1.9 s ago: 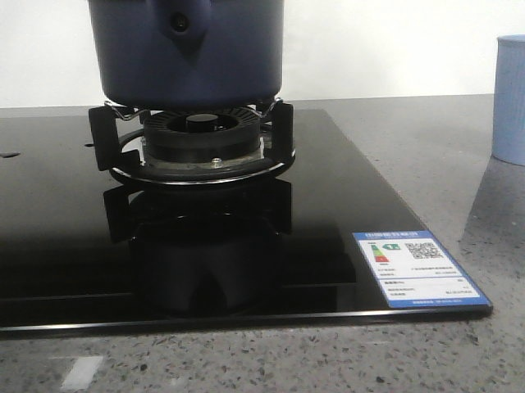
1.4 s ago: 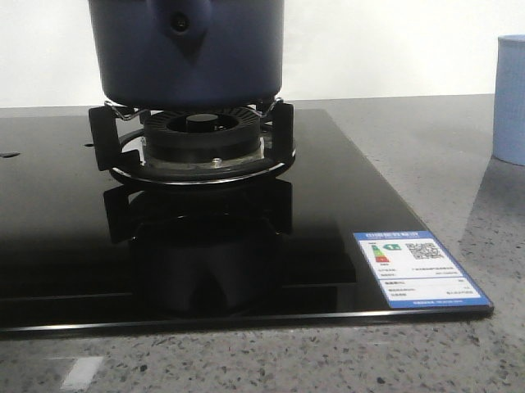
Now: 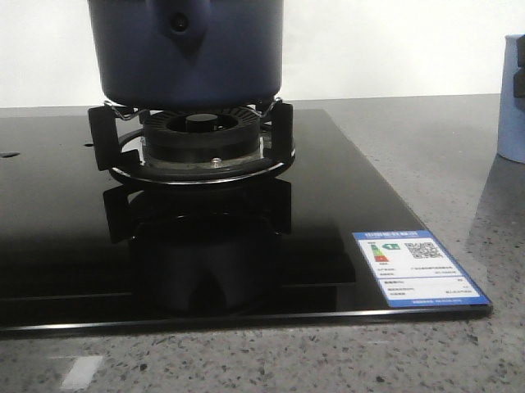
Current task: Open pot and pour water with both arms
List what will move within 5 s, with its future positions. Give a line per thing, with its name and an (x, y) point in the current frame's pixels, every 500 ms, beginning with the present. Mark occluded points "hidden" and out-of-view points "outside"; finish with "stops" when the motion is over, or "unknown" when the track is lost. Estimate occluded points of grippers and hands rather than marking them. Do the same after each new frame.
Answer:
light blue ribbed cup: (514, 100) hidden hidden hidden hidden hidden hidden hidden hidden hidden (513, 34)

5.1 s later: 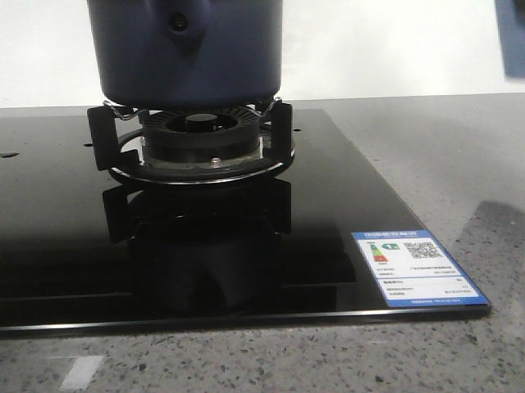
light blue ribbed cup: (513, 34) (513, 83) (513, 102) stops

